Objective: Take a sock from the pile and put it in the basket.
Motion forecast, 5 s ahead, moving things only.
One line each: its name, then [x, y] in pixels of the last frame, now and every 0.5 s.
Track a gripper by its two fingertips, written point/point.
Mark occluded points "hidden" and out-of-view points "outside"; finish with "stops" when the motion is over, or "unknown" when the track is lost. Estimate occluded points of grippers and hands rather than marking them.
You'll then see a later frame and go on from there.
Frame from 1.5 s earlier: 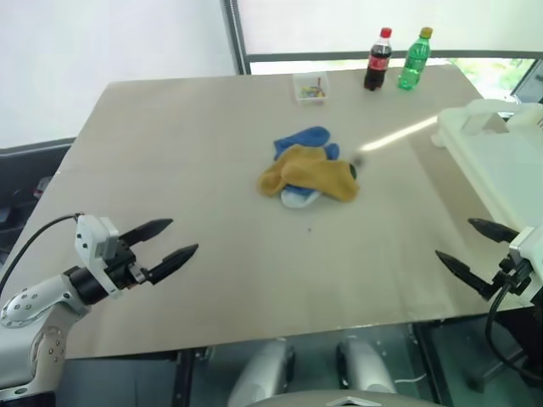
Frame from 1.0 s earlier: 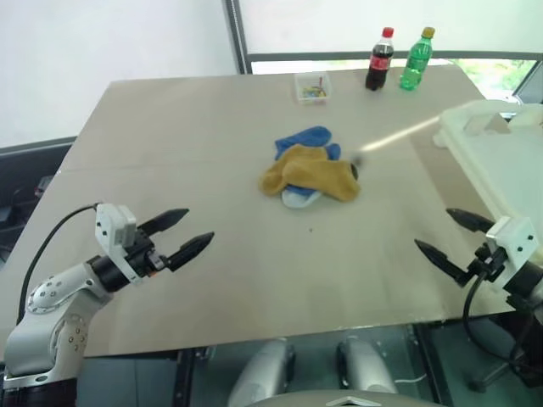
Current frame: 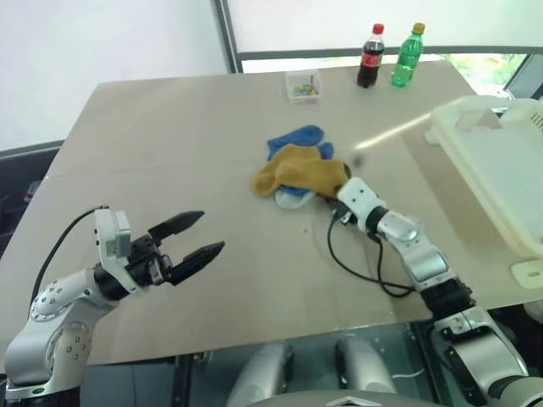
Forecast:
mustard yellow sock: [313, 176] [314, 213] [314, 250] [317, 268] [320, 268] [321, 272] [325, 266] [333, 256] [334, 254] [331, 257] [329, 260]
left gripper: [204, 212]/[225, 242] [208, 214]/[227, 245] [211, 215]/[229, 247] [219, 216]/[236, 248] [239, 224]/[253, 259] [268, 247]/[280, 283] [279, 244]/[294, 277] [291, 248]/[296, 258] [281, 234]/[286, 242] [259, 209]/[268, 219] [237, 185]/[249, 196]
right gripper: [345, 166]/[322, 197] [345, 208]/[332, 229] [344, 250]/[342, 260] [348, 266]/[346, 281] [353, 254]/[345, 277] [354, 248]/[347, 261] [354, 250]/[351, 254] [365, 246]/[362, 250] [362, 232]/[355, 243] [354, 213]/[339, 237] [345, 193]/[323, 230]

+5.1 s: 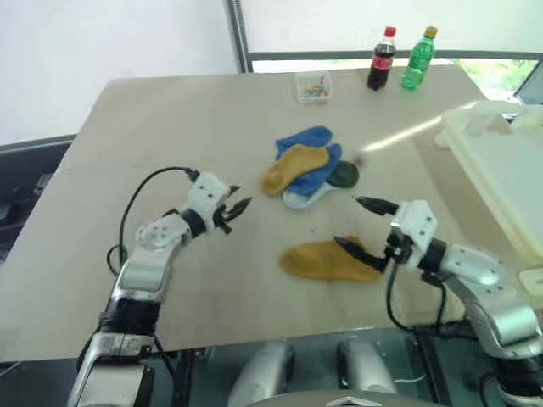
mustard yellow sock: [290, 168] [290, 167] [290, 167] [275, 180] [240, 218] [229, 228] [235, 220] [238, 220] [238, 227] [237, 233] [237, 234]
left gripper: [240, 187]/[252, 198] [249, 188]/[258, 196] [258, 189]/[263, 194] [250, 206]/[253, 210] [210, 244]/[212, 248] [194, 248]/[204, 256] [203, 231]/[226, 246] [255, 208]/[270, 214] [262, 220]/[266, 226] [234, 238]/[244, 243] [201, 252]/[219, 255]
right gripper: [355, 198]/[333, 237] [367, 203]/[343, 242] [380, 208]/[353, 247] [384, 210]/[356, 250] [369, 216]/[345, 257] [340, 208]/[321, 246] [305, 189]/[288, 225] [334, 199]/[313, 237] [359, 200]/[333, 237] [334, 204]/[312, 240] [301, 204]/[284, 240]

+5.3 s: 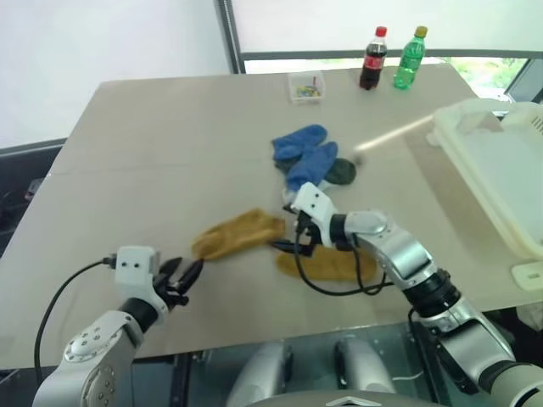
mustard yellow sock: [238, 235] [242, 231] [249, 225] [262, 219] [294, 229] [325, 251] [331, 257] [327, 263] [326, 265] [330, 260] [335, 257]
left gripper: [182, 258]/[204, 259] [184, 247]/[205, 246] [199, 236]/[217, 234] [218, 226]/[228, 227] [255, 229]/[259, 231] [285, 247]/[291, 254] [287, 255]/[304, 270] [267, 253]/[287, 273] [266, 237]/[287, 257] [275, 227]/[297, 252] [272, 224]/[292, 244]
right gripper: [283, 207]/[268, 242] [283, 206]/[267, 239] [287, 214]/[276, 232] [300, 216]/[292, 227] [332, 231]/[325, 239] [366, 252]/[356, 261] [373, 255]/[361, 267] [383, 250]/[366, 273] [372, 240]/[354, 265] [375, 232]/[356, 258] [377, 223]/[359, 251]

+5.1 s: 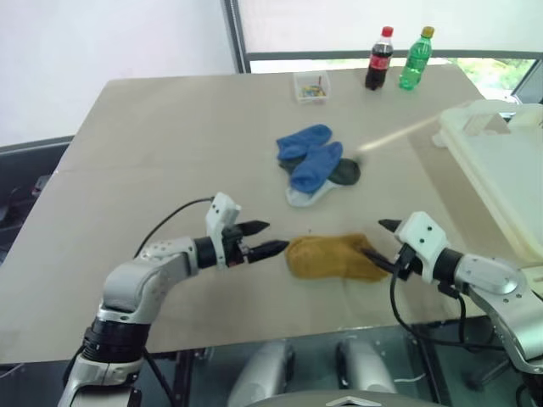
mustard yellow sock: [336, 259] [336, 259] [336, 259] [339, 258] [343, 257] [353, 257] [364, 258] stops
mustard yellow sock: [336, 256] [336, 256] [336, 256] [339, 256] [343, 255] [353, 255] [364, 256] [369, 257] [367, 257] stops
left gripper: [271, 224]/[290, 242] [279, 236]/[297, 249] [281, 245]/[297, 260] [292, 249]/[306, 266] [310, 251]/[320, 269] [343, 254]/[352, 271] [373, 254]/[382, 267] [377, 252]/[385, 266] [352, 243]/[359, 269] [316, 240]/[322, 277] [309, 236]/[317, 274]
right gripper: [378, 221]/[360, 249] [372, 227]/[356, 259] [366, 246]/[360, 255] [363, 252]/[359, 257] [361, 253]/[357, 258] [362, 253]/[358, 259] [370, 257]/[366, 263] [380, 258]/[376, 263] [383, 246]/[372, 257] [382, 236]/[358, 260] [381, 247]/[360, 262]

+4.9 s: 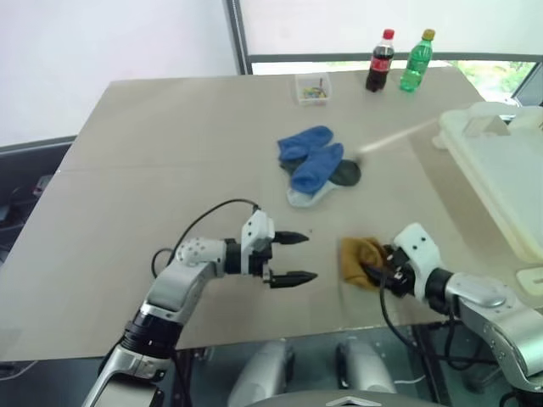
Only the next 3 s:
mustard yellow sock: [366, 263] [367, 256] [448, 203] [516, 160] [514, 161] stops
mustard yellow sock: [366, 262] [367, 255] [448, 202] [516, 159] [514, 160] stops
left gripper: [310, 238]/[318, 275] [307, 229]/[315, 269] [309, 220]/[321, 258] [309, 210]/[324, 248] [276, 207]/[296, 238] [244, 203]/[268, 229] [218, 200]/[246, 222]
right gripper: [383, 246]/[360, 264] [373, 250]/[363, 254] [453, 198]/[445, 203] [517, 156]/[511, 161] [479, 177]/[466, 189] [442, 198]/[420, 217] [412, 215]/[384, 240]

